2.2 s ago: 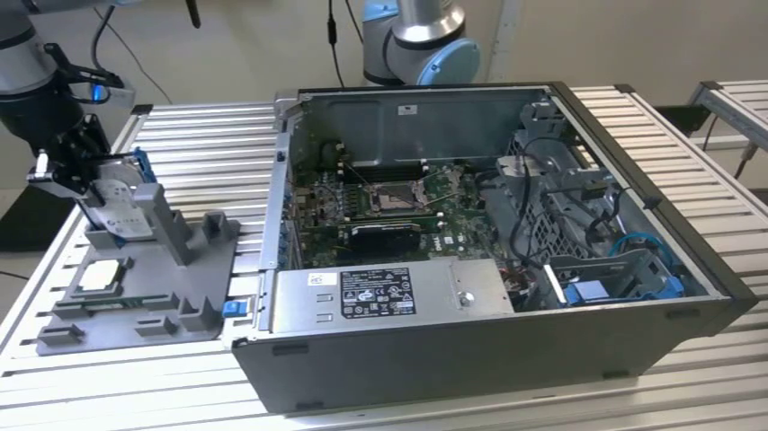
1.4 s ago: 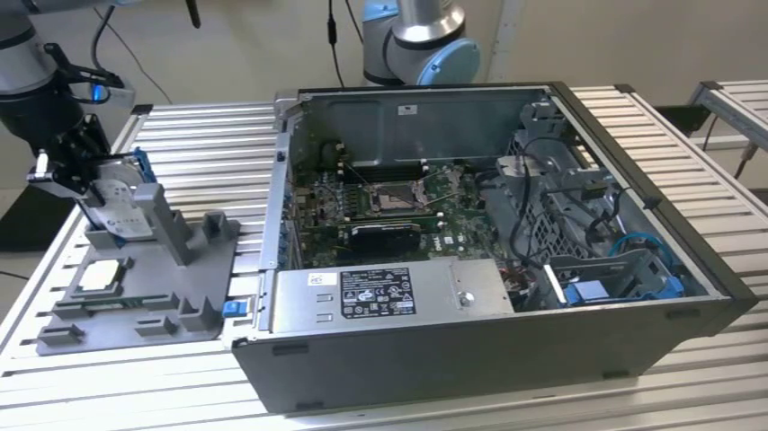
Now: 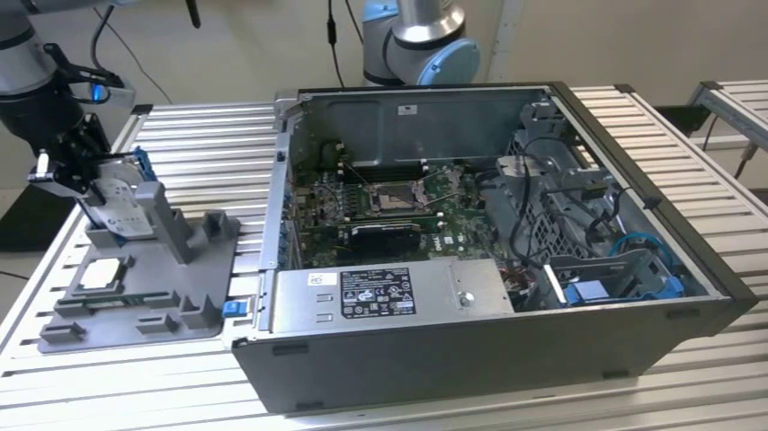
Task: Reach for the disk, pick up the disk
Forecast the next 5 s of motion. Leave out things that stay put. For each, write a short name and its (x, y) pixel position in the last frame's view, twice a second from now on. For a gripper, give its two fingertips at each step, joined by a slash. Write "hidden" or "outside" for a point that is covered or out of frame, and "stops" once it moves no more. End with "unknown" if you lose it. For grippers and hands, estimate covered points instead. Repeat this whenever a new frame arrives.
hard disk in blue caddy: (120, 199) (119, 197) (118, 196) (117, 195) (115, 192) (113, 188) (111, 184) (109, 180) (106, 176) (104, 172) (102, 169)
gripper: (107, 204)/(107, 204) (107, 204)/(107, 204) (106, 202)/(106, 202) (104, 200)/(104, 200) (102, 198)/(102, 198) (101, 195)/(101, 195) (98, 191)/(98, 191) (94, 186)/(94, 186) (91, 182)/(91, 182) (89, 178)/(89, 178) (86, 174)/(86, 174)

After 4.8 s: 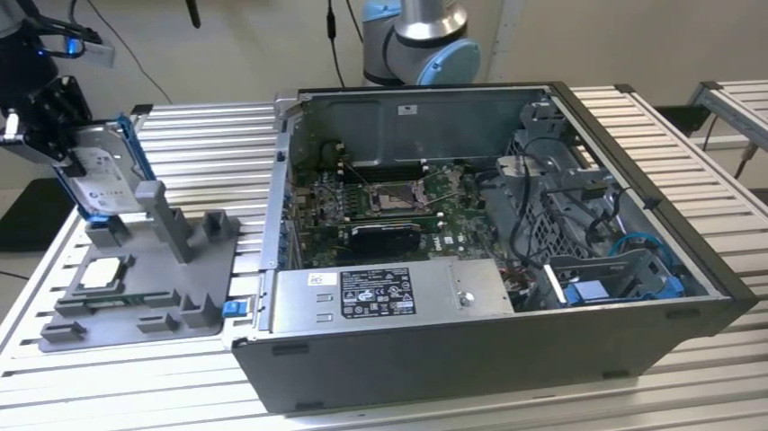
hard disk in blue caddy: (102, 170) (101, 166) (99, 162) (98, 159) (96, 156) (94, 153) (92, 149) (90, 146) (89, 143) (87, 139) (86, 135)
gripper: (87, 176)/(87, 176) (85, 172)/(85, 172) (83, 169)/(83, 169) (80, 166)/(80, 166) (78, 163)/(78, 163) (76, 160)/(76, 160) (74, 156)/(74, 156) (71, 152)/(71, 152) (69, 150)/(69, 150) (67, 146)/(67, 146) (64, 143)/(64, 143)

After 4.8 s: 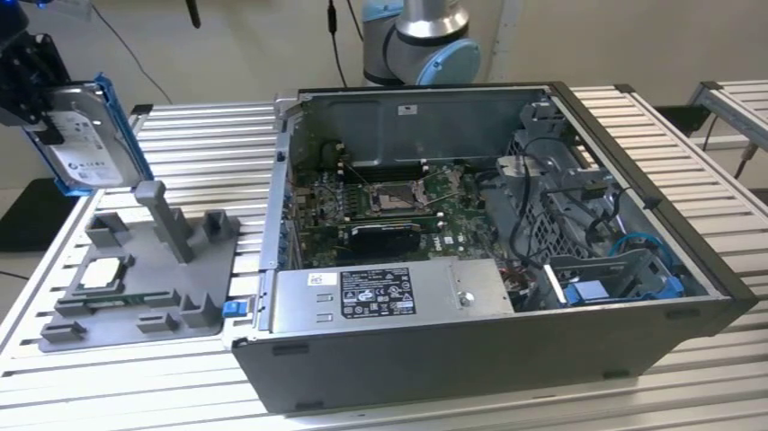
hard disk in blue caddy: (86, 136) (84, 133) (82, 129) (80, 125) (78, 120) (75, 115) (71, 107) (67, 99) (62, 91) (57, 83) (52, 74)
gripper: (65, 144)/(65, 144) (63, 141)/(63, 141) (60, 137)/(60, 137) (56, 132)/(56, 132) (54, 128)/(54, 128) (50, 123)/(50, 123) (46, 116)/(46, 116) (40, 108)/(40, 108) (34, 100)/(34, 100) (28, 91)/(28, 91) (23, 84)/(23, 84)

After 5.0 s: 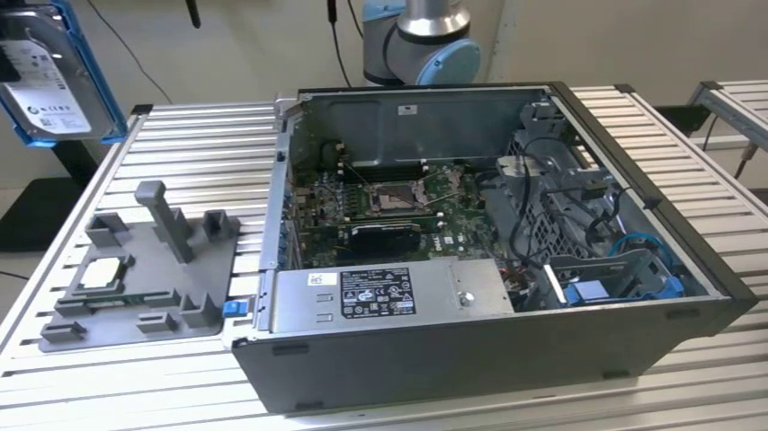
hard disk in blue caddy: (52, 74) (47, 66) (43, 58) (39, 52) (35, 44) (31, 37) (28, 32) (25, 27) (22, 22) (18, 17) (15, 11)
gripper: (23, 84)/(23, 84) (18, 76)/(18, 76) (13, 69)/(13, 69) (8, 62)/(8, 62) (3, 54)/(3, 54) outside outside outside outside outside outside

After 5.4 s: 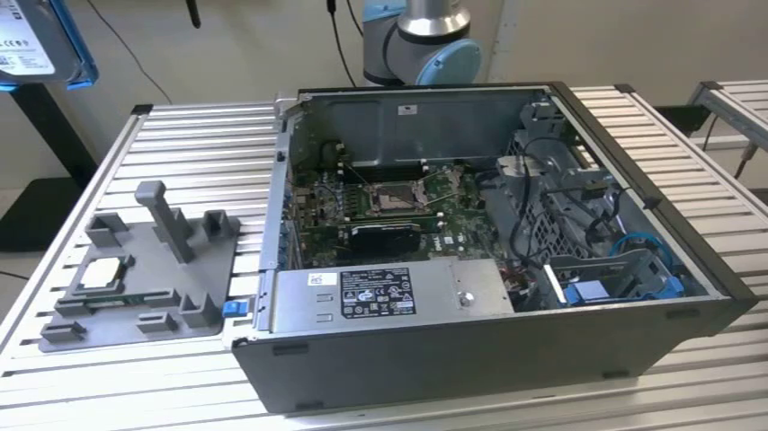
hard disk in blue caddy: (13, 7) (13, 7) (15, 7) (20, 7) (25, 6) (30, 6) (43, 6) (56, 6) (69, 5) (83, 5) (97, 5)
gripper: outside outside outside outside outside outside (3, 11)/(3, 11) (19, 11)/(19, 11) (34, 10)/(34, 10) (49, 10)/(49, 10) (64, 9)/(64, 9)

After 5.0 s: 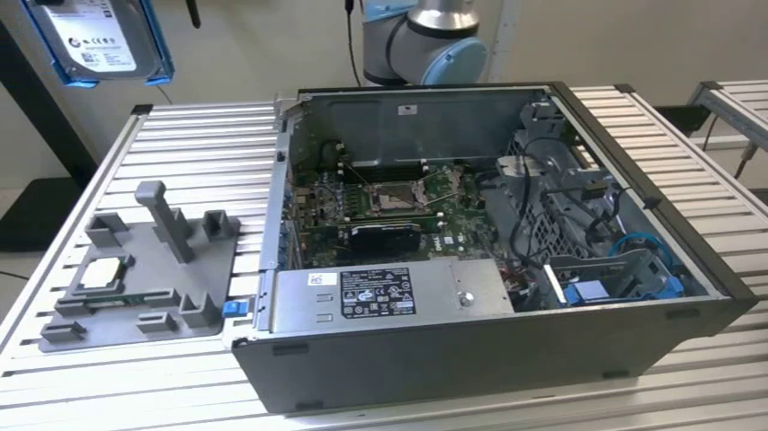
hard disk in blue caddy: (97, 5) (111, 4) (124, 4) (137, 4) (151, 4) (162, 3) (173, 2) (184, 2) (198, 2) (211, 2) (224, 1)
gripper: (64, 9)/(64, 9) (79, 9)/(79, 9) (93, 8)/(93, 8) (107, 8)/(107, 8) (121, 8)/(121, 8) (133, 7)/(133, 7) (144, 7)/(144, 7) (155, 6)/(155, 6) (170, 6)/(170, 6) (185, 5)/(185, 5) (198, 5)/(198, 5)

